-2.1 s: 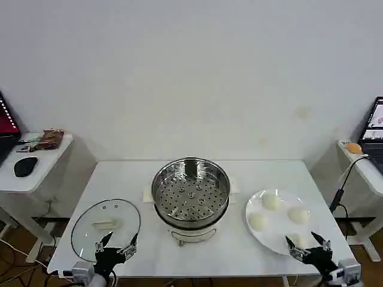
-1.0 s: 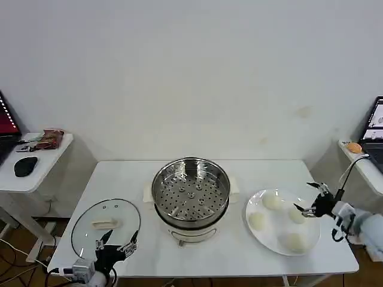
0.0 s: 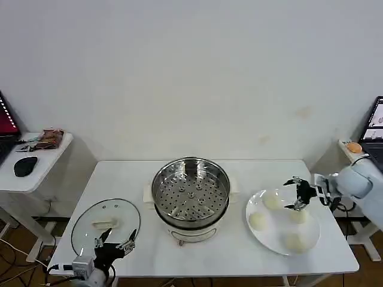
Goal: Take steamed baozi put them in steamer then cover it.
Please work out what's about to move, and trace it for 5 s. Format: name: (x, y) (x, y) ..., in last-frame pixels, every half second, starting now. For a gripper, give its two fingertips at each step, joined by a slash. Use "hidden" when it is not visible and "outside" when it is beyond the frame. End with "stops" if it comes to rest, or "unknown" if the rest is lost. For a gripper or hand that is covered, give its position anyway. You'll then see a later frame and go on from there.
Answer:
white baozi: (271, 202) (271, 202) (271, 202) (271, 202) (271, 201) (272, 199) (274, 185) (260, 164) (236, 152) (209, 152) (197, 163)
robot's right gripper: (281, 206)/(279, 187) (279, 207)/(274, 190) (275, 210)/(268, 193) (273, 212)/(266, 196) (272, 210)/(267, 197) (274, 207)/(269, 194) (273, 189)/(267, 175) (255, 169)/(247, 155) (230, 159)/(219, 146) (209, 164)/(195, 155) (203, 173)/(189, 166)

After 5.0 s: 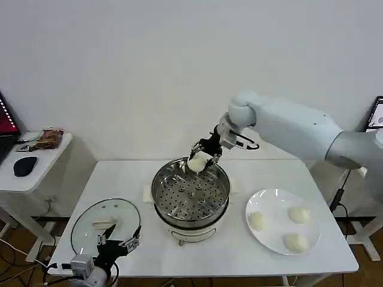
white baozi: (197, 163) (196, 170) (194, 176) (192, 178) stops
robot's right gripper: (203, 173)/(189, 166) (203, 179)/(188, 175) (201, 184)/(187, 181) (201, 183)/(183, 180) (204, 172)/(186, 165) (223, 163)/(209, 148) (247, 176)/(239, 157) (262, 201)/(256, 182) (263, 217)/(257, 199) (264, 227)/(257, 209) (261, 231)/(254, 214)

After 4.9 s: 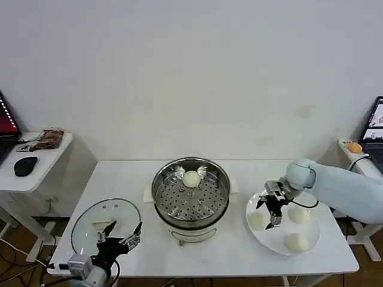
white baozi: (258, 221) (260, 219) (262, 218) (264, 216) (263, 197) (242, 175) (216, 176) (190, 176) (175, 183) (170, 190) (171, 194)
robot's right gripper: (262, 231)/(255, 213) (259, 232)/(253, 216) (260, 230)/(254, 216) (268, 222)/(261, 208) (261, 202)/(254, 186) (236, 183)/(230, 167) (207, 183)/(202, 167) (185, 186)/(181, 171) (173, 194)/(169, 180) (171, 200)/(166, 186) (171, 205)/(166, 188)

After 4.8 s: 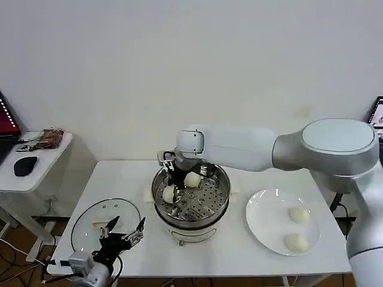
white baozi: (296, 242) (296, 242) (296, 242) (296, 242) (296, 242) (296, 242) (296, 242) (296, 242) (295, 240) (296, 240) (297, 226)
robot's right gripper: (171, 204)/(166, 190) (172, 201)/(168, 183) (207, 187)/(201, 169) (257, 201)/(248, 181) (284, 224)/(274, 204) (298, 242)/(287, 222) (303, 251)/(291, 231) (300, 254)/(292, 238) (296, 253)/(290, 238) (299, 250)/(292, 236) (296, 230)/(289, 215)

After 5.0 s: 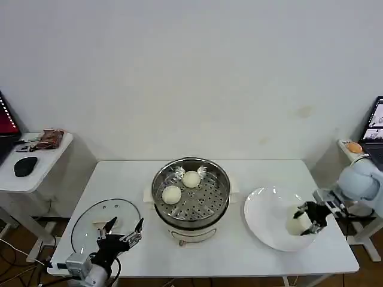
white baozi: (297, 226) (265, 187) (232, 163) (202, 168) (189, 183) (189, 196) (190, 203) (191, 205) stops
robot's right gripper: (296, 230)/(289, 215) (267, 184)/(258, 170) (229, 167)/(219, 155) (203, 178)/(190, 167) (196, 193)/(182, 185) (198, 204)/(183, 198) (199, 208)/(185, 204) (205, 212)/(185, 207) (207, 204)/(187, 200) (216, 187)/(197, 178) (239, 178)/(225, 161)

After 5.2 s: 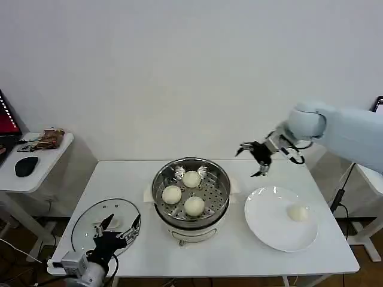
white baozi: (297, 213) (297, 213) (297, 213) (297, 213) (297, 213) (298, 213) (298, 213) (298, 212) (299, 210) (288, 192) (264, 173)
robot's right gripper: (253, 179)/(242, 161) (278, 190)/(270, 171) (292, 201)/(284, 183) (301, 211)/(293, 194) (305, 218)/(296, 201) (301, 222)/(293, 205) (299, 223)/(292, 208) (301, 222)/(294, 209) (302, 219)/(296, 206) (288, 198)/(282, 184) (262, 180)/(258, 165)

